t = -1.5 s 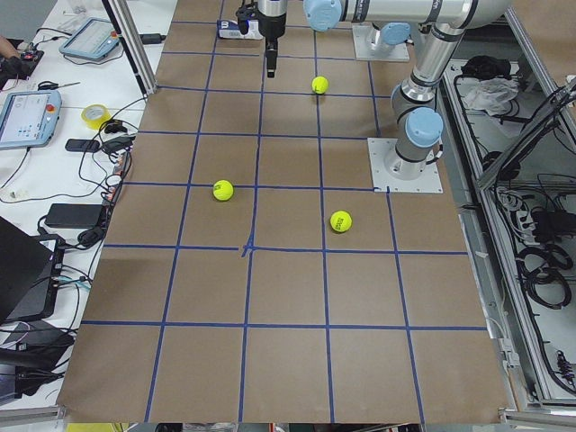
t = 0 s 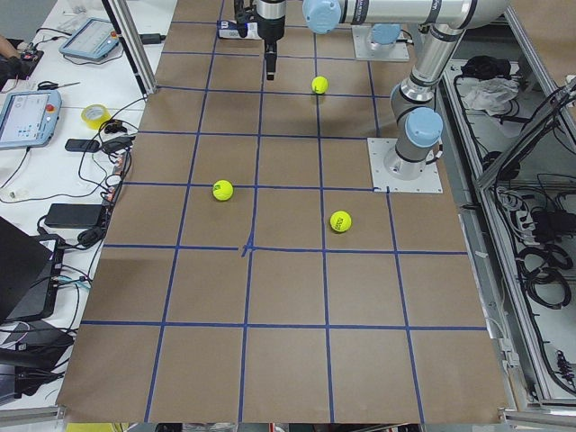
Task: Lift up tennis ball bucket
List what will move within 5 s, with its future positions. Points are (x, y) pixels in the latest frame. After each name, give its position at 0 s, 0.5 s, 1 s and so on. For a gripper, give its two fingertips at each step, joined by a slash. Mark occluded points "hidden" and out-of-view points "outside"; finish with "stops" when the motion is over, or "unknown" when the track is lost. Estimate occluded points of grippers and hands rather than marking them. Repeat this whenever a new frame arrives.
white and blue tennis ball can: (243, 30) (243, 30) (243, 30) (243, 30) (243, 30) (243, 31) (238, 31) (234, 31) (233, 40) (237, 58) (242, 78)
left gripper: (239, 23)/(240, 13) (240, 28)/(241, 19) (241, 34)/(242, 24) (241, 37)/(242, 26) (241, 37)/(242, 27) (241, 37)/(242, 27) (238, 38)/(239, 27) (235, 38)/(236, 27) (237, 47)/(234, 36) (244, 63)/(233, 55) (251, 80)/(234, 74)

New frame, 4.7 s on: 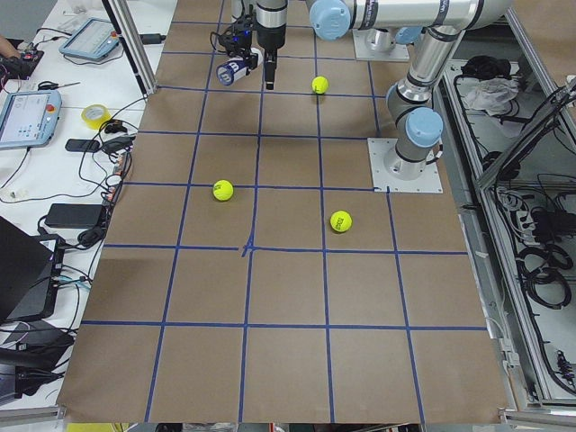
white and blue tennis ball can: (239, 67) (245, 88) (249, 99) (250, 103) (250, 107) stops
left gripper: (248, 71)/(233, 64) (255, 87)/(236, 84) (261, 96)/(239, 94) (262, 94)/(238, 93) (262, 89)/(237, 88) (262, 85)/(236, 85) outside outside outside outside outside
right gripper: (269, 89)/(270, 81) (269, 89)/(270, 81) (270, 89)/(270, 81) (269, 90)/(269, 82) (269, 90)/(269, 82) (266, 93)/(266, 85) (259, 99)/(259, 91) (252, 106)/(252, 97) (248, 114)/(248, 106) (246, 126)/(247, 117) (246, 129)/(247, 120)

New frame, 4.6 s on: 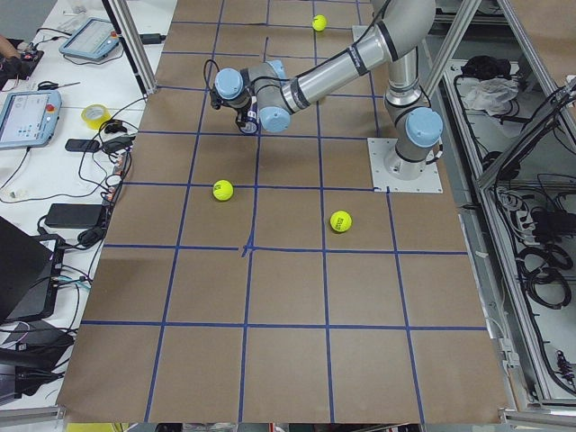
white and blue tennis ball can: (249, 109) (249, 109) (249, 109) (246, 107) (239, 103) (234, 98) stops
right gripper: (246, 128)/(247, 119) (246, 130)/(247, 121) (247, 131)/(248, 122) (244, 127)/(245, 119) (237, 116)/(237, 110) (232, 101)/(232, 95) (227, 80)/(227, 75) (227, 77)/(227, 73) (228, 77)/(228, 73) (230, 73)/(230, 68) (232, 68)/(232, 63)

